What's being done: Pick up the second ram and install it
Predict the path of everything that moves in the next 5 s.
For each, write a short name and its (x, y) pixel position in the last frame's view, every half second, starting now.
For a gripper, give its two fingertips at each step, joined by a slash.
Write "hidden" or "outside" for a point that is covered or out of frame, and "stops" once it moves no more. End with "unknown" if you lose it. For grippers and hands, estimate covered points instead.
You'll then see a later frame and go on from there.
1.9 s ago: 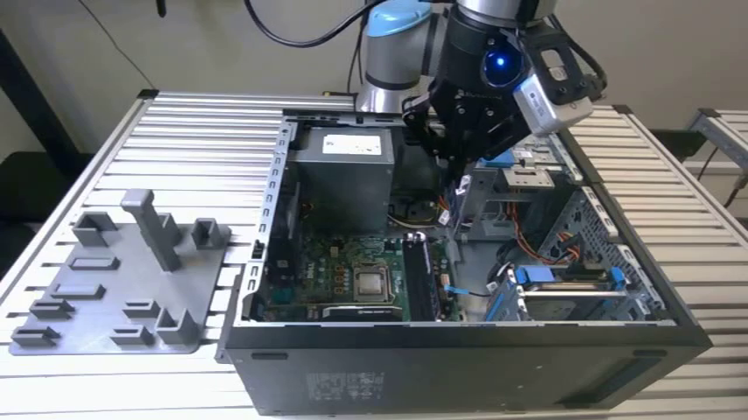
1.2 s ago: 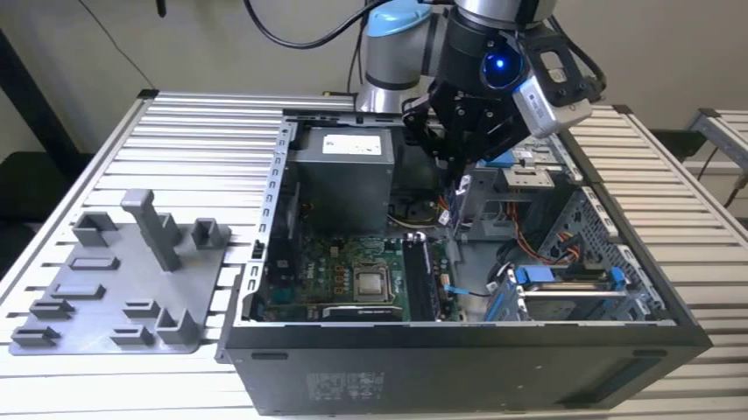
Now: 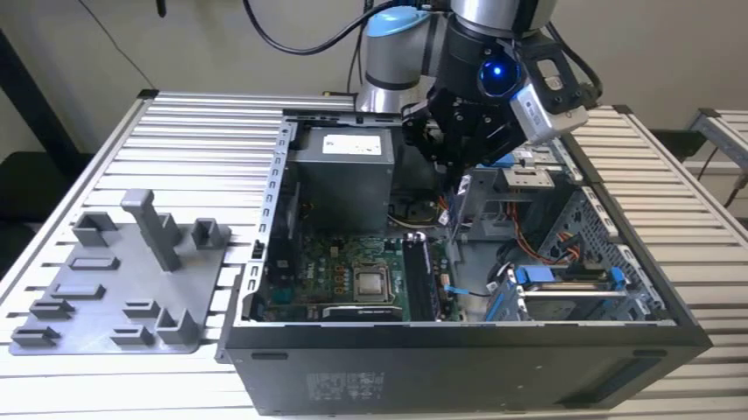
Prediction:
gripper: (450, 185)/(447, 185) (449, 191)/(446, 191) (448, 196)/(445, 196) (447, 200)/(444, 200) (447, 202)/(443, 202) (446, 203)/(443, 203) (446, 204)/(443, 204) (446, 204)/(443, 204) (445, 207)/(442, 207) (444, 213)/(441, 212) (443, 218)/(440, 218)

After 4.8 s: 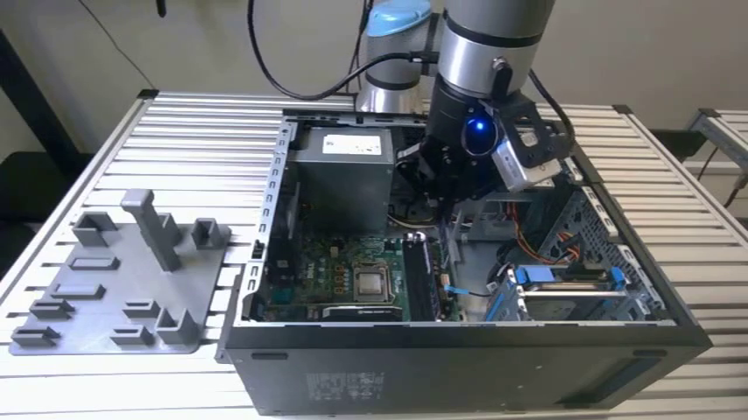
gripper: (443, 216)/(440, 216) (443, 220)/(440, 220) (440, 225)/(437, 225) (437, 230)/(434, 230) (434, 235)/(431, 235) (431, 238)/(428, 238) (431, 238)/(428, 238) (431, 240)/(428, 240) (429, 244)/(426, 244) (427, 248)/(424, 248) (425, 252)/(422, 252)

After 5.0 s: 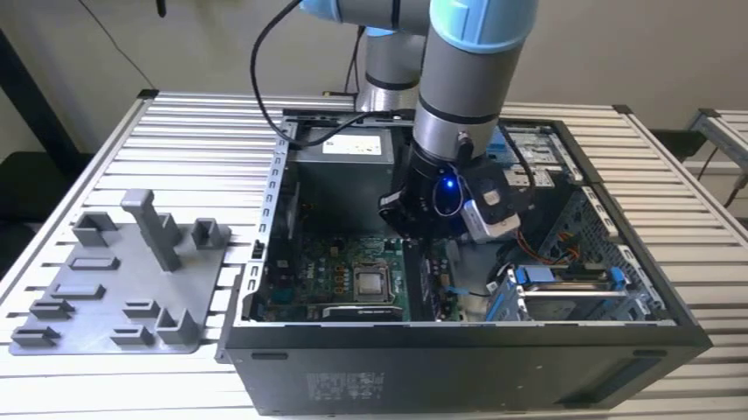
gripper: (425, 252)/(422, 252) (421, 256)/(418, 256) (419, 261)/(416, 261) (419, 264)/(416, 264) stops

